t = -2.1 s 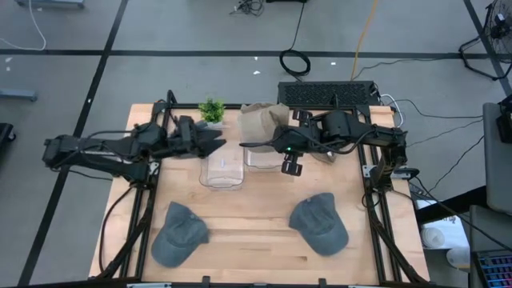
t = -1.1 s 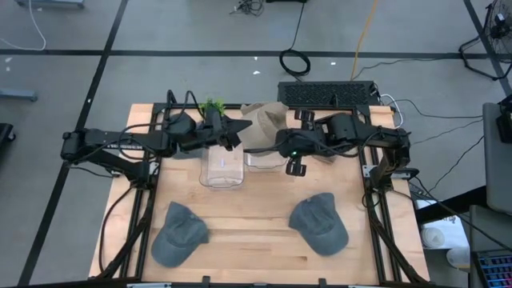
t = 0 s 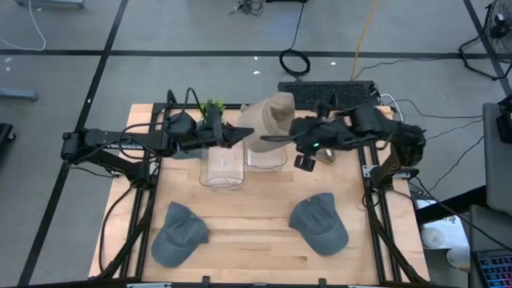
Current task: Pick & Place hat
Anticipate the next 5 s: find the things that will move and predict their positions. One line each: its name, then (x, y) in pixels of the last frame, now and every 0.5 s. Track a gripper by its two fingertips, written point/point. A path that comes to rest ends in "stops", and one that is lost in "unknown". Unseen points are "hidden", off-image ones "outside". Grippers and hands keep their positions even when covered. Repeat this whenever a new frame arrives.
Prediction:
tan baseball cap: (268, 122) (270, 118) (270, 113) (265, 107) (262, 102) (264, 104) (264, 103) (267, 115) (273, 127) (278, 133) (271, 128)
robot's left gripper: (253, 131)/(253, 131) (249, 131)/(249, 131) (243, 131)/(243, 131) (233, 119)/(233, 120) (234, 118)/(234, 118) (236, 119)/(235, 120) (236, 119)/(236, 119) (239, 110)/(237, 115) (235, 121)/(232, 125) (227, 121)/(222, 123) (194, 107)/(187, 112)
robot's right gripper: (293, 140)/(296, 131) (305, 129)/(313, 113) (301, 115)/(308, 98) (301, 110)/(303, 93) (294, 113)/(295, 95) (287, 110)/(288, 96) (287, 105)/(287, 101) (288, 103)/(288, 102) (295, 107)/(295, 106) (289, 111)/(289, 111) (282, 112)/(283, 111)

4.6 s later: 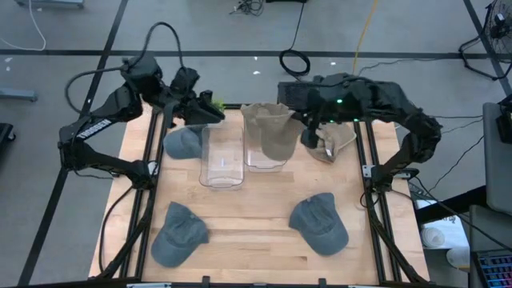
tan baseball cap: (279, 134) (269, 127) (263, 127) (263, 131) (264, 133) stops
robot's left gripper: (222, 117)/(217, 120) (190, 108)/(184, 113) (189, 114)/(184, 119) (184, 115)/(178, 120) (182, 115)/(177, 120) (182, 116)/(176, 121) (182, 116)/(176, 121) (182, 116)/(176, 121) (183, 114)/(178, 120) (185, 108)/(180, 114) (185, 108)/(181, 114)
robot's right gripper: (287, 115)/(287, 114) (281, 112)/(282, 111) (272, 111)/(272, 110) (268, 108)/(268, 107) (268, 114)/(268, 113) (264, 118)/(264, 118) (261, 120)/(262, 116) (260, 121)/(263, 109) (268, 108)/(274, 95) (298, 107)/(305, 94) (316, 115)/(323, 102)

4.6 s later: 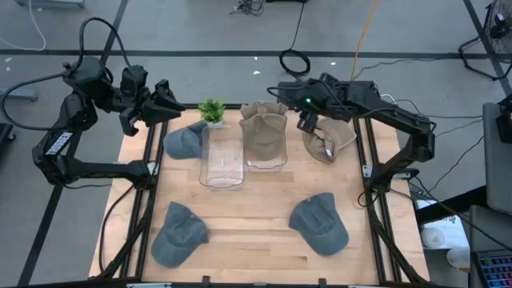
tan baseball cap: (328, 139) (328, 139) (328, 139) (328, 139) (328, 139) (328, 139) (327, 138) (327, 137) (324, 129) (318, 110) (309, 98)
robot's right gripper: (302, 108)/(309, 95) (321, 117)/(327, 104) (336, 133)/(342, 120) (351, 147)/(355, 134) (354, 157)/(355, 144) (348, 157)/(346, 145) (342, 153)/(339, 142) (338, 147)/(336, 141) (336, 141)/(336, 141) (328, 123)/(328, 123) (323, 105)/(323, 105)

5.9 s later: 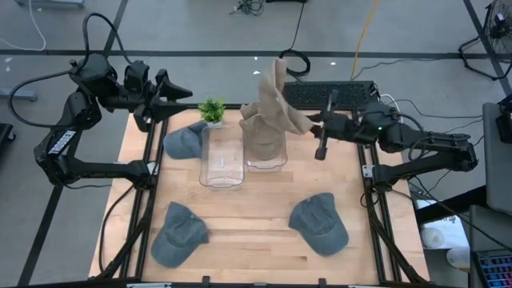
tan baseball cap: (281, 102) (288, 107) (287, 110) (283, 113) (280, 117) (278, 119) (277, 120) (272, 117) (253, 111) (228, 121) (224, 124)
robot's left gripper: (192, 94)/(187, 106) (193, 93)/(185, 103) (213, 104)/(204, 114) (233, 110)/(222, 120) (248, 122)/(236, 132) (247, 129)/(238, 135) (244, 129)/(240, 131) (239, 132)/(238, 132) (217, 121)/(216, 122) (190, 133)/(190, 133) (191, 134)/(191, 134)
robot's right gripper: (294, 117)/(294, 117) (311, 128)/(311, 128) (304, 131)/(304, 131) (304, 133)/(304, 133) (298, 137)/(298, 137) (297, 137)/(297, 137) (297, 137)/(297, 136) (295, 134)/(295, 127) (292, 132)/(290, 123) (291, 136)/(288, 120) (286, 134)/(284, 118)

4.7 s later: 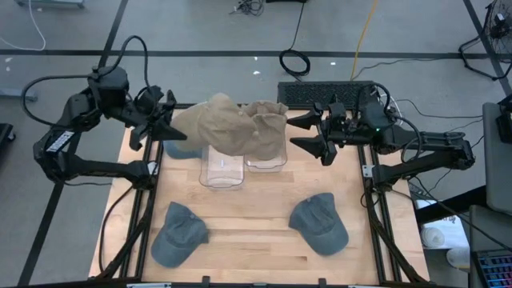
tan baseball cap: (218, 126) (228, 122) (238, 121) (243, 120) (257, 130) (272, 141) (288, 155) (304, 163) (308, 158) (299, 152) (288, 146)
robot's left gripper: (186, 137)/(186, 137) (198, 133)/(197, 133) (207, 132)/(206, 132) (211, 131)/(211, 131) (212, 129)/(212, 129) stops
robot's right gripper: (290, 137)/(287, 121) (284, 132)/(284, 117) (274, 134)/(274, 117) (269, 135)/(269, 119) (269, 127)/(269, 126) (281, 128)/(281, 127) (301, 144)/(301, 144) (306, 166)/(306, 166) (307, 156)/(307, 156) (303, 147)/(303, 146) (288, 130)/(288, 130)

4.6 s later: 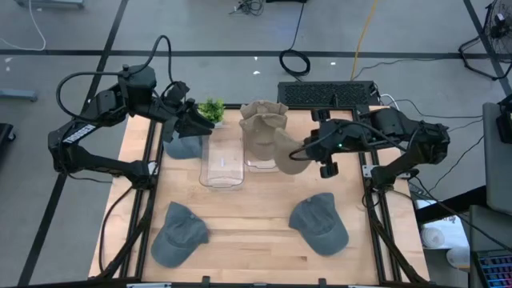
tan baseball cap: (298, 151) (285, 145) (273, 139) (268, 140) (266, 143) stops
robot's right gripper: (301, 144)/(301, 143) (284, 127)/(284, 126) (276, 121)/(276, 121) (267, 131)/(267, 130) (264, 126)/(264, 126) (266, 119)/(266, 118) (268, 134)/(268, 134) (261, 138)/(260, 129) (264, 134)/(265, 117) (273, 129)/(280, 111) (274, 148)/(283, 132)

